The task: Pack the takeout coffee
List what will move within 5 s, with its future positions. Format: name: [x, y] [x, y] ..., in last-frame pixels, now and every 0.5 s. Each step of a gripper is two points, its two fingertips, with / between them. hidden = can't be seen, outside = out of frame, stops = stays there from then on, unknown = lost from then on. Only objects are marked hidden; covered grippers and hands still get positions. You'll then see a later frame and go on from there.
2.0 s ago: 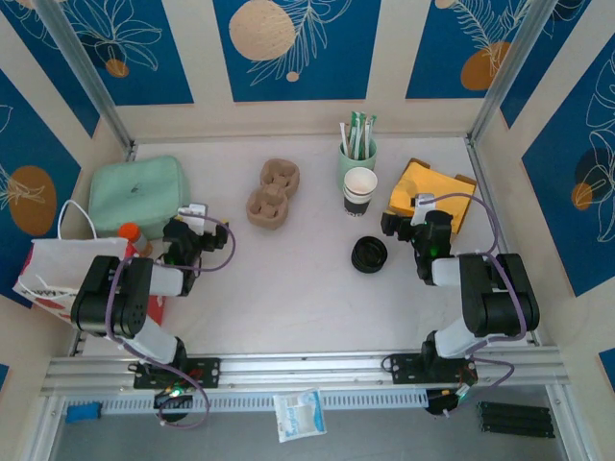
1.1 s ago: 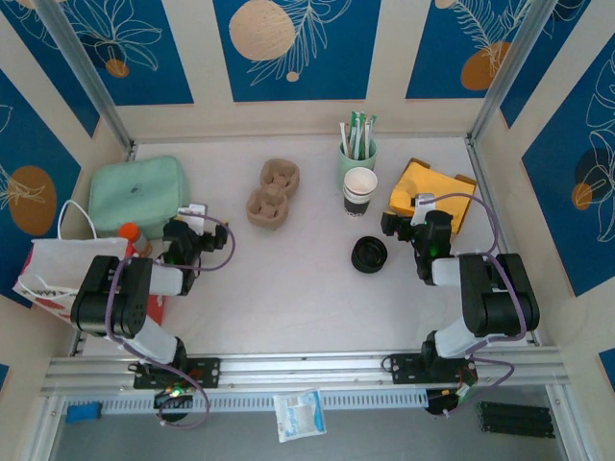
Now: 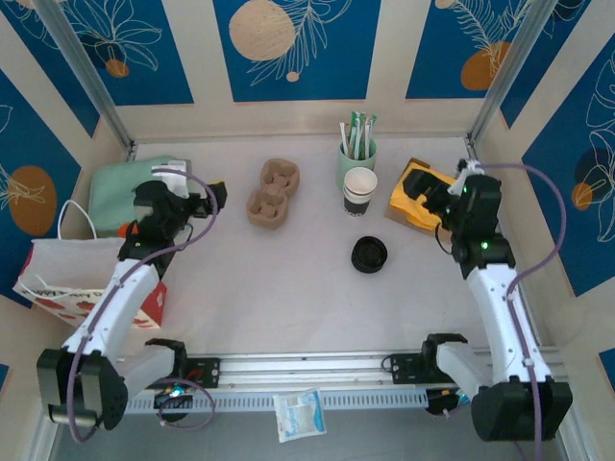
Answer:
brown paper cup: [359, 187] [359, 187] [359, 187] [359, 187] [359, 187] [360, 187] [361, 187] [357, 183] hidden [328, 250] [328, 268]
robot's left gripper: [185, 181]/[219, 182] [230, 224]/[263, 230] [230, 237]/[263, 243] [231, 237]/[264, 243] [231, 237]/[264, 244] [231, 237]/[264, 244] [232, 237]/[264, 244] [234, 239]/[266, 245] [236, 239]/[268, 245] [230, 245]/[262, 250] [226, 253]/[258, 258]
robot's right gripper: [413, 176]/[441, 191] [347, 176]/[367, 176] [351, 188]/[362, 185] [346, 186]/[357, 183] [344, 188]/[354, 185] [350, 186]/[350, 186] [351, 184]/[351, 184] [348, 181]/[348, 181] [342, 159]/[342, 159] [315, 237]/[316, 237] [316, 274]/[317, 273]

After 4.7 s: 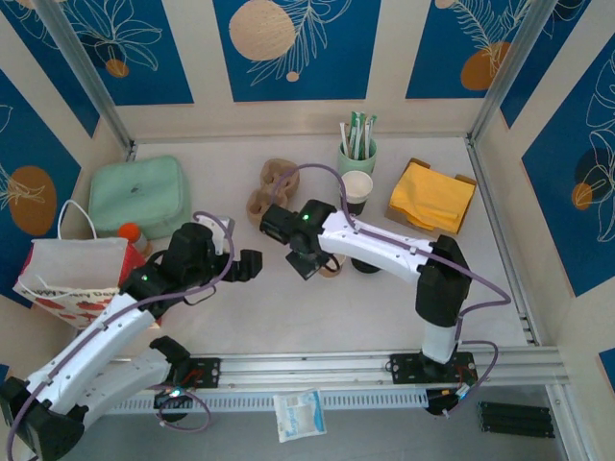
brown paper cup: [330, 259] [327, 274] stops
black cup lid: [369, 254] hidden hidden [369, 254] [369, 254] [369, 253] [370, 251] [370, 249] [370, 244] [360, 223] [327, 198]
robot's left gripper: [226, 251]/[259, 256] [226, 254]/[258, 258] [226, 254]/[258, 258] [248, 259]/[279, 265] [277, 267]/[308, 277] [279, 264]/[310, 274] [280, 264]/[310, 275] [280, 264]/[311, 275] [280, 264]/[311, 275] [281, 254]/[311, 261] [283, 208]/[303, 206]
robot's right gripper: [318, 260]/[318, 260] [314, 276]/[315, 275] [311, 271]/[323, 264] [358, 246]/[373, 244] [355, 246]/[369, 245] [357, 245]/[365, 245] [355, 245]/[365, 245] [357, 246]/[362, 246] [361, 242]/[361, 242] [350, 225]/[350, 225] [322, 194]/[322, 194]

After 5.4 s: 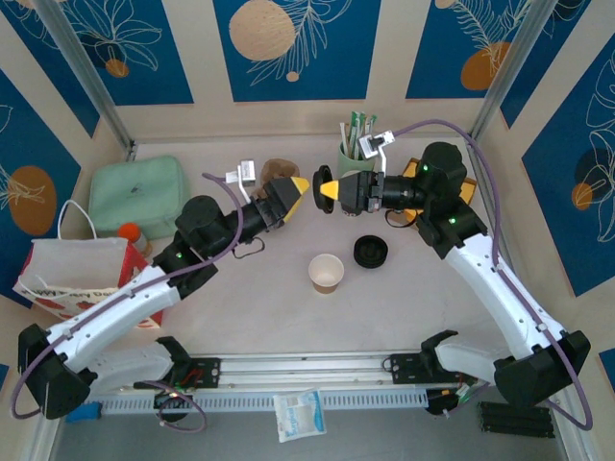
black cup lid: [324, 189] [322, 189] [320, 188] [318, 187] [317, 187] [317, 188] [316, 195] [311, 216] [314, 235] [324, 253] [328, 262]
robot's left gripper: [300, 195]/[306, 183] [311, 189]/[307, 171] [315, 186]/[309, 168] [315, 185]/[310, 171] [315, 185]/[310, 172] [314, 185]/[310, 172] [313, 191]/[312, 180] [296, 207]/[310, 202] [301, 227]/[321, 231] [316, 241]/[337, 251] [317, 249]/[338, 262]
robot's right gripper: [323, 187]/[323, 187] [322, 183]/[322, 183] [318, 187]/[318, 187] [318, 186]/[318, 186] [318, 186]/[318, 186] [320, 186]/[320, 185] [329, 190]/[331, 190] [338, 221]/[345, 224] [345, 256]/[359, 261] [352, 271]/[368, 276] [353, 274]/[369, 278]

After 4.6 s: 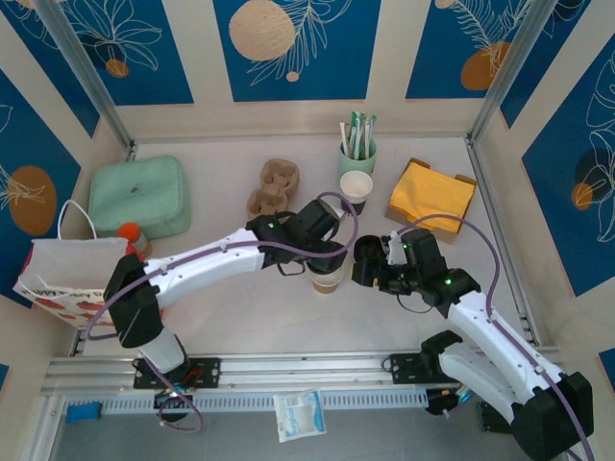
black cup lid: [327, 256] [328, 263] [329, 269] stops
robot's left gripper: [317, 244]/[338, 255] [317, 250]/[338, 263] [319, 254]/[340, 268] [318, 253]/[342, 269] [316, 241]/[346, 261] [285, 233]/[318, 242] [284, 250]/[315, 257] [284, 259]/[315, 267] stops
robot's right gripper: [352, 273]/[368, 277] [353, 274]/[369, 278] [353, 273]/[369, 277] [354, 274]/[370, 278] [357, 270]/[374, 274] [349, 265]/[368, 269] [337, 265]/[357, 266] [338, 266]/[357, 267] [348, 264]/[366, 267] [343, 266]/[357, 269] [337, 266]/[348, 269]

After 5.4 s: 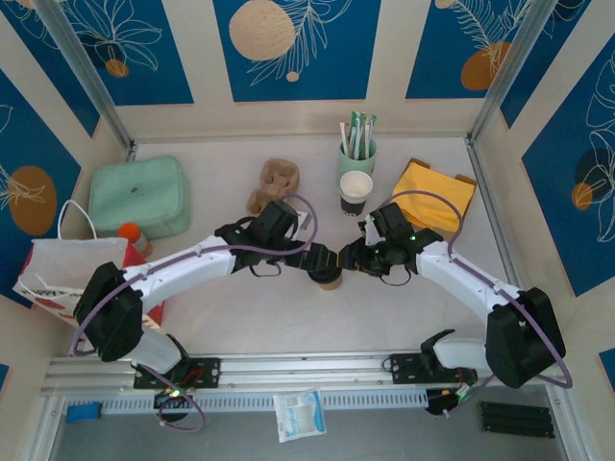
robot's left gripper: [293, 250]/[323, 257] [277, 247]/[307, 250] [270, 265]/[300, 267] [281, 263]/[310, 262] [282, 265]/[310, 264] [282, 266]/[310, 265] [274, 255]/[305, 257] [290, 244]/[321, 252] [295, 250]/[325, 261] [297, 250]/[327, 260] [297, 234]/[328, 243]
robot's right gripper: [342, 264]/[355, 267] [344, 263]/[359, 266] [347, 267]/[359, 270] [346, 266]/[359, 270] [346, 266]/[358, 270] [345, 266]/[357, 270] [343, 264]/[355, 268] [343, 264]/[354, 267] [341, 262]/[355, 266] [345, 248]/[359, 253] [340, 257]/[361, 258]

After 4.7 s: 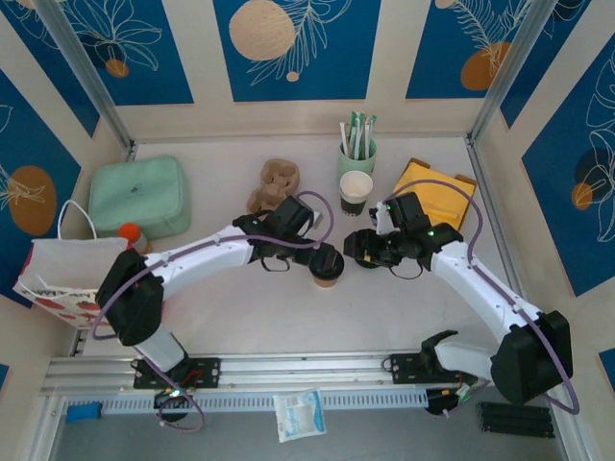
brown paper cup: [326, 268] [326, 268] [326, 268] [326, 268] [344, 252] [362, 236] [380, 220] [393, 234] [406, 249] [411, 255] [411, 255]
black cup lid: [327, 263] [326, 263] [326, 263] [327, 263] [346, 248] [366, 232] [385, 217] [397, 230] [409, 243] [414, 249] [413, 249]
robot's left gripper: [298, 248]/[329, 259] [282, 234]/[313, 240] [239, 239]/[269, 236] [234, 244]/[264, 240] [234, 245]/[263, 241] [238, 245]/[266, 241] [246, 241]/[273, 236] [264, 243]/[291, 241] stops
robot's right gripper: [346, 251]/[363, 256] [332, 262]/[359, 260] [317, 263]/[347, 253] [316, 265]/[344, 254] [317, 266]/[340, 255] [320, 256]/[343, 247] [374, 216]/[399, 217] [414, 235]/[437, 242] [407, 244]/[432, 250] [399, 244]/[429, 250] [396, 239]/[429, 245]

